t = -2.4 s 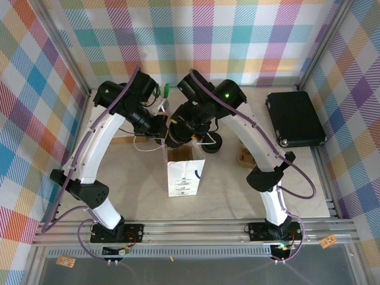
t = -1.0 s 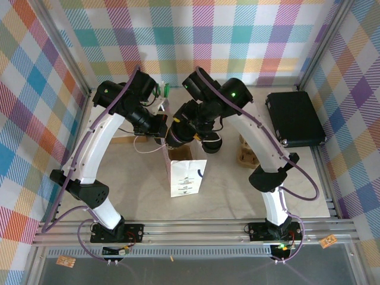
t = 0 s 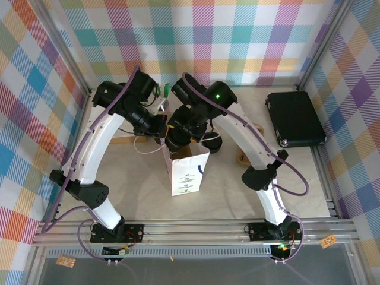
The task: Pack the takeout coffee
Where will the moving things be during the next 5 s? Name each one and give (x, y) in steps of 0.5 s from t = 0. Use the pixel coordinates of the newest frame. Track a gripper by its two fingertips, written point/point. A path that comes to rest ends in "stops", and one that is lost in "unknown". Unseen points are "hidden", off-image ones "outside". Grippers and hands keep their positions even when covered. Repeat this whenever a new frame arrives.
white paper bag: (185, 157) (190, 156) (191, 155) (191, 154) (191, 154) (193, 153) (195, 151) (197, 151) (197, 151) (195, 152) (193, 154)
black lidded coffee cup: (178, 140) (183, 136) (184, 136) (184, 139) (185, 140) (188, 139) (190, 139) (193, 139) (194, 139) (197, 144) (199, 151)
robot's left gripper: (164, 136)/(164, 136) (164, 136)/(164, 136) (162, 138)/(163, 139) (160, 137)/(163, 137) (153, 127)/(156, 127) (150, 130)/(156, 127) (166, 135)/(174, 131) (174, 139)/(181, 137) (175, 140)/(179, 139) (175, 141)/(175, 141) (173, 148)/(173, 148)
robot's right gripper: (175, 127)/(190, 136) (179, 124)/(195, 132) (180, 125)/(197, 130) (177, 131)/(193, 133) (179, 133)/(195, 131) (184, 129)/(200, 126) (183, 131)/(199, 127) (185, 133)/(201, 129) (187, 133)/(202, 127) (189, 141)/(203, 133) (191, 148)/(206, 142)

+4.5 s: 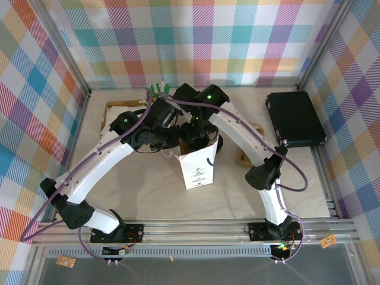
white paper bag: (195, 152) (193, 154) (191, 158) (189, 161) (187, 164) (186, 165) (186, 165) (186, 164) (187, 163) stops
black lidded coffee cup: (197, 144) (199, 151) (193, 149) (187, 147) (187, 154) (188, 161) (188, 160) (190, 159) (191, 157) stops
robot's left gripper: (175, 141)/(175, 141) (173, 148)/(173, 148) (173, 152)/(173, 152) (169, 148)/(169, 148) (166, 151)/(166, 151) (166, 152)/(166, 152) (167, 153)/(167, 153) (168, 153)/(168, 153) (173, 155)/(173, 155) stops
robot's right gripper: (189, 141)/(203, 133) (191, 148)/(206, 142) (182, 135)/(198, 132) (178, 138)/(195, 135) (176, 144)/(193, 141) (180, 156)/(197, 152) (179, 153)/(195, 151) (185, 154)/(201, 153) (184, 149)/(200, 149) stops

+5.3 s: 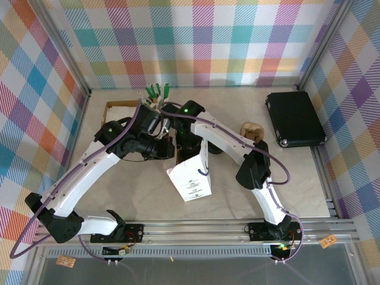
white paper bag: (188, 161) (188, 160) (188, 159) (185, 157) (182, 155) (178, 154) (174, 153) (171, 153) (169, 154) (170, 152) (170, 150)
black lidded coffee cup: (189, 154) (190, 154) (190, 154) (188, 153) (185, 152) (182, 151) (178, 150) (176, 149) stops
robot's left gripper: (173, 154)/(173, 154) (174, 152)/(174, 152) (175, 150)/(175, 150) (173, 147)/(173, 147) (172, 147)/(172, 147) (169, 148)/(169, 148) (165, 148)/(165, 148) (161, 147)/(161, 147) (149, 151)/(149, 151) (151, 147)/(151, 147) (156, 143)/(156, 142)
robot's right gripper: (184, 149)/(199, 151) (183, 148)/(199, 151) (181, 148)/(201, 152) (176, 145)/(199, 149) (176, 145)/(197, 149) (176, 146)/(193, 149) (172, 145)/(186, 148) (166, 144)/(183, 149) (166, 145)/(183, 150) (165, 144)/(179, 147) (169, 133)/(176, 134)

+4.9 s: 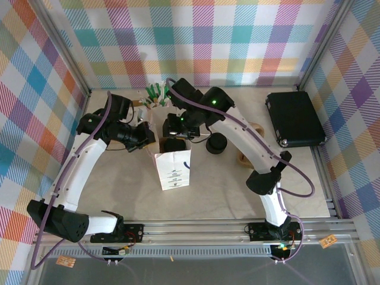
robot's left gripper: (155, 142)/(155, 142) (158, 144)/(158, 144) (155, 143)/(161, 140) (147, 137)/(162, 131) (141, 124)/(158, 119) (122, 109)/(142, 105) (112, 93)/(130, 89) (125, 78)/(139, 74) (130, 93)/(136, 88) (133, 89)/(139, 85) (136, 92)/(139, 90)
robot's right gripper: (168, 135)/(177, 136) (170, 135)/(175, 135) (171, 134)/(176, 134) (173, 131)/(178, 131) (177, 121)/(184, 121) (192, 99)/(201, 101) (213, 69)/(225, 70) (205, 72)/(215, 71) (196, 80)/(204, 81) stops

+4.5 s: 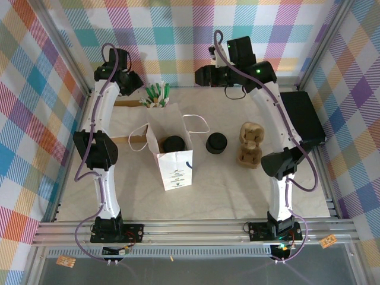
white wrapped straw: (148, 103) (148, 103) (148, 103) (148, 103) (148, 103) (146, 95) (142, 80) (139, 73) (141, 97) (142, 122) (153, 132)
robot's left gripper: (133, 89)/(139, 85) (136, 92)/(139, 90) (136, 93)/(139, 91) (136, 93)/(139, 91) (139, 93)/(139, 93) (136, 86)/(136, 86) (125, 72)/(125, 72) (111, 62)/(111, 62) (108, 88)/(108, 88) (115, 118)/(115, 118) (123, 118)/(123, 118)
robot's right gripper: (195, 79)/(204, 79) (195, 79)/(203, 80) (193, 82)/(202, 82) (194, 83)/(202, 83) (194, 83)/(202, 83) (194, 78)/(202, 77) (196, 75)/(204, 73) (203, 81)/(211, 78) (209, 90)/(217, 86) (208, 93)/(217, 89) (208, 94)/(216, 91)

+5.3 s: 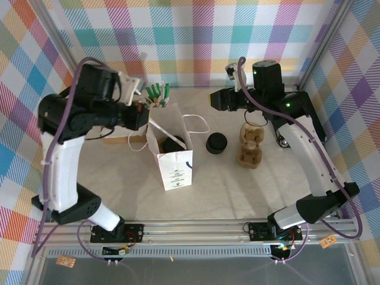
white wrapped straw: (166, 132) (168, 133) (170, 141) (171, 149) hidden hidden hidden hidden hidden hidden hidden
robot's left gripper: (148, 115)/(148, 115) (153, 115)/(153, 115) (158, 122)/(159, 122) (163, 130)/(164, 131) (163, 131)/(170, 134) (162, 128)/(169, 132) (155, 115)/(163, 119) (116, 101)/(131, 104) (90, 94)/(105, 91) (97, 106)/(111, 102) (100, 108)/(114, 103)
robot's right gripper: (209, 98)/(217, 95) (210, 100)/(218, 98) (210, 100)/(218, 97) (209, 100)/(218, 98) (206, 103)/(215, 100) (196, 106)/(205, 101) (192, 105)/(201, 100) (178, 114)/(186, 108) (174, 129)/(182, 122) stops

